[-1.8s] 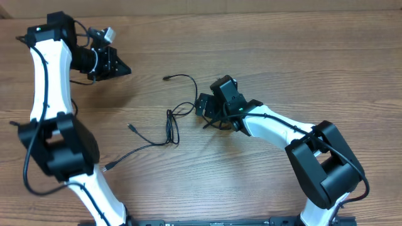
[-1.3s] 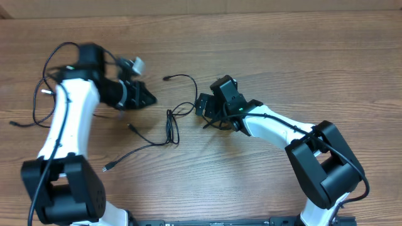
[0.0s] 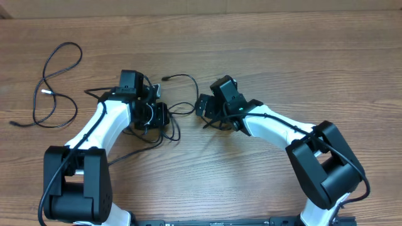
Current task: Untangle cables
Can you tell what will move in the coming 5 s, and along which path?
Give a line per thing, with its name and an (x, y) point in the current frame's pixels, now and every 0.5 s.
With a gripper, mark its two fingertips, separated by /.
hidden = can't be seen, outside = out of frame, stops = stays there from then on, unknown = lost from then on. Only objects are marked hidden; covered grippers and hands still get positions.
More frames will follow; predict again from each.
tangled black cable bundle: (168, 122) (191, 66) (211, 86) (206, 98) (194, 103) (190, 105) (190, 105) (193, 112) (200, 112) stops
robot's left gripper: (168, 121)/(168, 121) (182, 61)/(182, 61) (216, 80)/(216, 80) (196, 97)/(200, 97) (172, 110)/(191, 110) (162, 118)/(186, 116) (181, 116)/(185, 115) (190, 121)/(190, 121) (193, 120)/(204, 124) (185, 126)/(194, 129) (186, 125)/(190, 127)
robot's right gripper: (199, 113)/(225, 117) (231, 81)/(256, 85) (241, 93)/(267, 100) (238, 107)/(263, 116) (228, 111)/(254, 118) (209, 116)/(234, 117) (210, 114)/(237, 115) (219, 122)/(232, 124) (218, 127)/(231, 131) (219, 127)/(236, 133) (220, 128)/(237, 134)

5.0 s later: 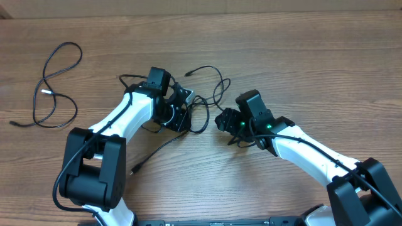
tangled black cable bundle: (197, 112) (197, 111) (201, 109) (203, 109) (203, 109) (205, 111) (209, 112) stops
robot's left gripper: (186, 125)/(190, 126) (185, 126)/(185, 126) (194, 126)/(194, 126) (199, 126)/(199, 126) (199, 126)/(199, 126) (201, 129)/(201, 129) (204, 131)/(204, 131) (201, 129)/(207, 133) (199, 128)/(208, 133) (200, 127)/(209, 133) (207, 127)/(214, 132)
robot's right gripper: (220, 127)/(236, 134) (217, 127)/(240, 135) (215, 126)/(226, 129) (207, 128)/(219, 129) (205, 129)/(214, 129) (204, 130)/(213, 130) (212, 127)/(218, 127) (218, 125)/(218, 125) stops

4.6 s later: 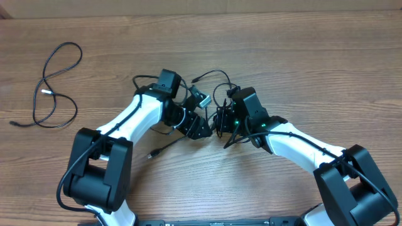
robot's left gripper: (202, 127)/(212, 134) (207, 126)/(214, 131) (205, 125)/(210, 129) (204, 126)/(206, 127) (202, 126)/(207, 128) (202, 127)/(215, 135) (202, 123)/(219, 131) (205, 124)/(220, 130) (207, 125)/(218, 130) (209, 125)/(214, 127) (206, 124)/(206, 124)

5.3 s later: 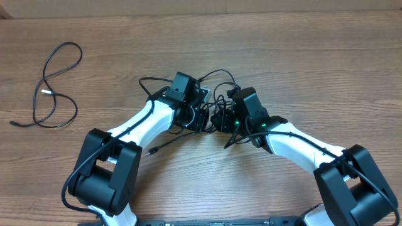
tangled black cable bundle: (208, 110) (208, 110) (209, 110) (212, 109) (214, 108) (221, 109) (227, 111) (231, 113) (235, 114) stops
robot's right gripper: (214, 126)/(221, 126) (213, 126)/(220, 126) (210, 125)/(216, 125) (211, 127)/(211, 127) (219, 128)/(219, 128) (233, 126)/(233, 126) (249, 126)/(249, 126) (255, 110)/(255, 110) (274, 113)/(274, 113) (280, 118)/(280, 118) (267, 133)/(267, 133)

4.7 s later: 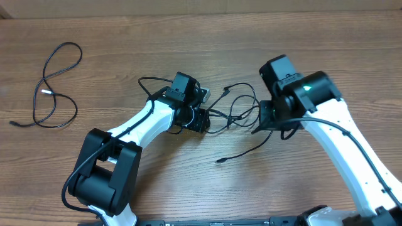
tangled black cable bundle: (236, 117) (232, 117) (222, 115) (222, 115) (221, 115) (220, 115) (219, 115) (218, 115) stops
robot's left gripper: (198, 122)/(209, 124) (198, 122)/(209, 124) (191, 118)/(205, 122) (185, 116)/(210, 122) (184, 112)/(209, 117) (188, 110)/(209, 113) (188, 114)/(199, 115) (165, 116)/(187, 114) (152, 120)/(179, 116) (155, 121)/(182, 116) (169, 116)/(192, 112)
robot's right gripper: (278, 126)/(279, 126) (264, 137)/(266, 137) (258, 136)/(260, 136) (251, 133)/(254, 133) (246, 128)/(251, 128) (242, 125)/(252, 125) (231, 124)/(261, 124) (242, 120)/(274, 121) (267, 113)/(299, 120) (266, 125)/(295, 136) (259, 131)/(286, 145)

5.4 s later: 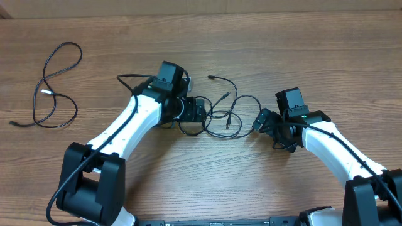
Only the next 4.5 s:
robot's left gripper: (182, 116)/(206, 115) (187, 123)/(211, 122) (191, 118)/(214, 116) (203, 118)/(213, 118) (207, 123)/(211, 123) (193, 124)/(203, 124) (180, 119)/(193, 118) (177, 120)/(194, 118) stops
robot's right gripper: (259, 131)/(285, 145) (258, 131)/(285, 145) (258, 131)/(285, 145) (258, 131)/(285, 145) (258, 131)/(285, 145) (249, 127)/(260, 133) (237, 137)/(249, 145) (239, 131)/(248, 138) (239, 131)/(247, 138) (237, 133)/(242, 137)

